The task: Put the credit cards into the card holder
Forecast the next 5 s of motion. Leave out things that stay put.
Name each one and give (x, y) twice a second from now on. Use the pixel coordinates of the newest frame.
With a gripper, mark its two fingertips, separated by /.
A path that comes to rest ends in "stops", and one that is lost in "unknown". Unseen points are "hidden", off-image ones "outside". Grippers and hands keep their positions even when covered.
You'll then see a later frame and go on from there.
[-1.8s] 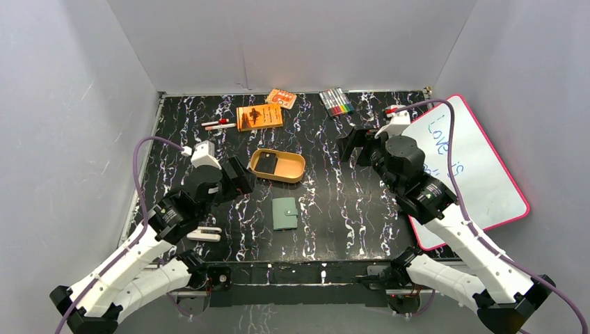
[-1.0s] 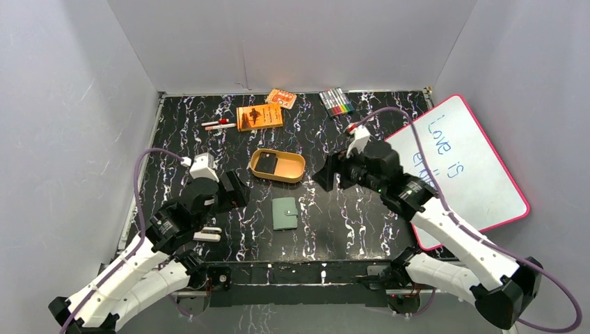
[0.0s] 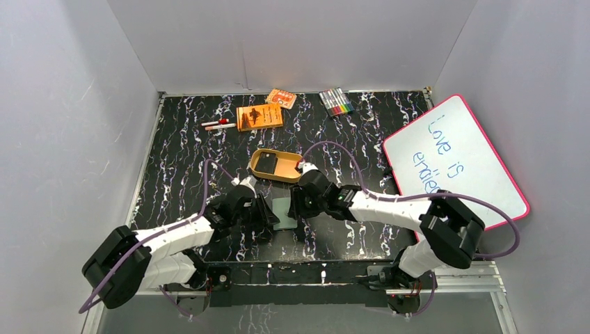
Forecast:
green card holder: (285, 213) (285, 213) (285, 213) (283, 213) (285, 213) (286, 213) (288, 214) (291, 215) (292, 216) (298, 218) (305, 221)
robot's left gripper: (274, 222)/(279, 220) (277, 220)/(279, 219) (277, 220)/(279, 219) (276, 220)/(279, 219) (276, 220)/(278, 220) (276, 220)/(278, 219) (278, 218)/(279, 217) (279, 217)/(281, 216) (280, 216)/(281, 216) (277, 216)/(279, 215) (265, 213)/(286, 209)
robot's right gripper: (289, 214)/(297, 212) (285, 209)/(293, 208) (284, 211)/(294, 209) (283, 211)/(293, 208) (286, 210)/(293, 208) (287, 210)/(293, 208) (291, 211)/(294, 210) (295, 212)/(295, 212) (299, 214)/(299, 214) (311, 218)/(311, 218) (315, 217)/(315, 217)

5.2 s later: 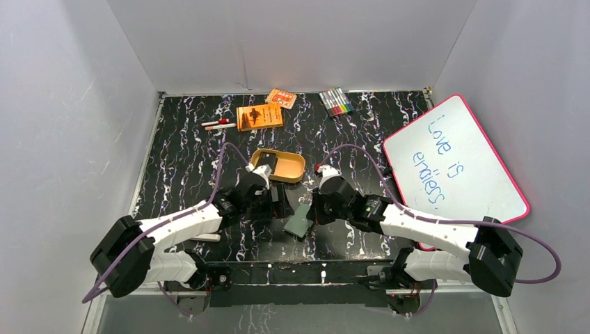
green card holder: (301, 221) (296, 221) (290, 220) (290, 220) (290, 220) (285, 217) (274, 212) (279, 210) stops
robot's left gripper: (272, 214)/(293, 212) (260, 217)/(280, 210) (248, 217)/(270, 210) (243, 216)/(265, 209) (243, 217)/(264, 209) (244, 218)/(265, 210) (243, 222)/(264, 214) stops
robot's right gripper: (307, 215)/(307, 215) (286, 206)/(286, 206) (294, 218)/(309, 217) (294, 226)/(311, 229) (298, 230)/(309, 232) (305, 228)/(305, 228) (288, 210)/(288, 210) (293, 207)/(295, 206) (294, 210)/(308, 204) (292, 213)/(303, 213) (295, 211)/(301, 211)

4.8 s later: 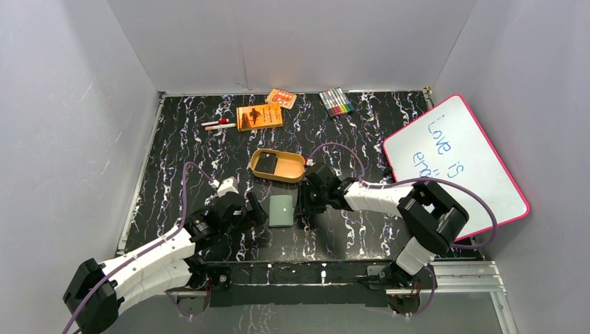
robot's left gripper: (246, 222)/(267, 215) (246, 222)/(267, 214) (245, 221)/(267, 213) (245, 218)/(267, 210) (246, 206)/(268, 200) (255, 209)/(271, 204) (253, 210)/(268, 206) (258, 210)/(270, 206) (268, 216)/(276, 212) stops
robot's right gripper: (295, 212)/(303, 212) (298, 210)/(298, 210) (289, 202)/(289, 202) (285, 208)/(285, 208) (284, 206)/(284, 206) (287, 208)/(287, 208) (305, 217)/(305, 217) (314, 219)/(314, 219) (313, 218)/(314, 218) (307, 202)/(316, 201) (297, 219)/(301, 218)

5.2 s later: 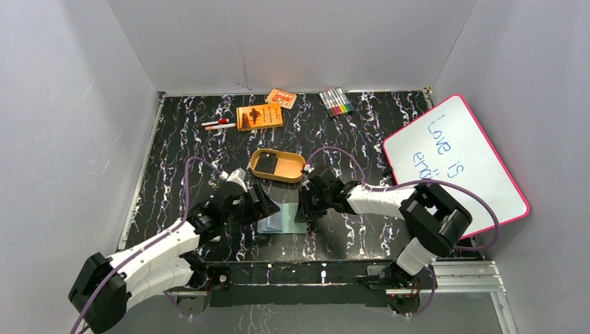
green card holder: (282, 218) (279, 216) (279, 216) (280, 216) (283, 215) (290, 214) (296, 213) (296, 213) (299, 212) (306, 215) (307, 216)
robot's left gripper: (262, 215)/(279, 208) (256, 218)/(274, 210) (258, 218)/(277, 211) (265, 218)/(283, 211) (278, 217)/(294, 211) (286, 213)/(301, 209) (291, 213)/(305, 208) (301, 214)/(311, 209) (301, 208)/(303, 208) stops
robot's right gripper: (296, 220)/(300, 219) (294, 218)/(298, 218) (294, 218)/(297, 218) (294, 218)/(297, 218) (294, 217)/(301, 216) (310, 221)/(323, 221) (307, 217)/(314, 217) (307, 216)/(314, 216) (309, 216)/(316, 216) (317, 221)/(328, 220) (315, 201)/(326, 200)

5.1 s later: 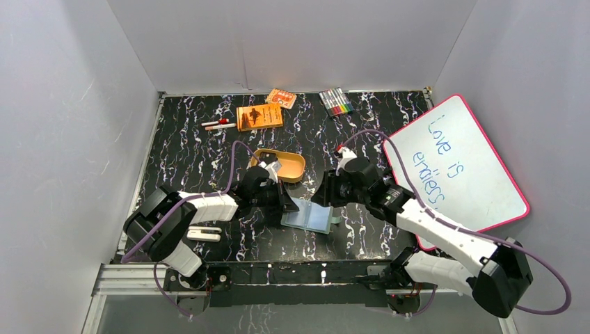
green card holder: (307, 216) (306, 215) (302, 211) (296, 208) (298, 208) (301, 209) (306, 210) (307, 210) (301, 210) (292, 209) (292, 209)
robot's left gripper: (298, 209)/(299, 209) (289, 205)/(290, 205) (275, 207)/(276, 207) (263, 213)/(268, 211) (263, 204)/(282, 200) (279, 201)/(284, 200) (278, 214)/(279, 213) (274, 215)/(275, 214) (266, 215)/(267, 214) (259, 213)/(260, 213) (243, 201)/(257, 196)
robot's right gripper: (312, 199)/(320, 198) (303, 214)/(309, 214) (296, 213)/(303, 212) (287, 214)/(294, 211) (292, 216)/(300, 213) (305, 219)/(313, 217) (314, 204)/(326, 203) (322, 207)/(335, 209) (319, 206)/(327, 206) (306, 200)/(315, 198) (302, 167)/(317, 165)

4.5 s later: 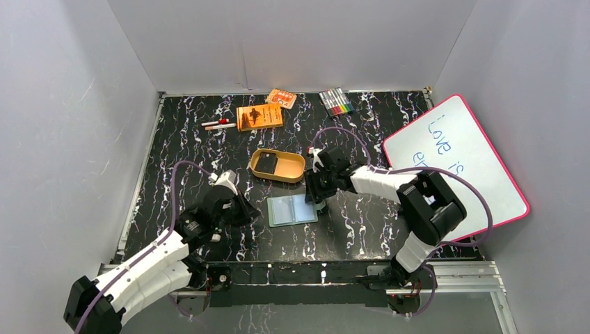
robot's left gripper: (259, 213)/(260, 212) (243, 201)/(256, 196) (230, 195)/(250, 188) (222, 196)/(243, 187) stops
robot's right gripper: (306, 200)/(315, 198) (301, 166)/(317, 164) (275, 155)/(292, 156) (269, 154)/(286, 158) (266, 161)/(282, 163) (265, 161)/(280, 163) (268, 162)/(277, 164) (272, 163)/(278, 164) (275, 163)/(278, 163) (276, 160)/(276, 160) (275, 159)/(275, 159)

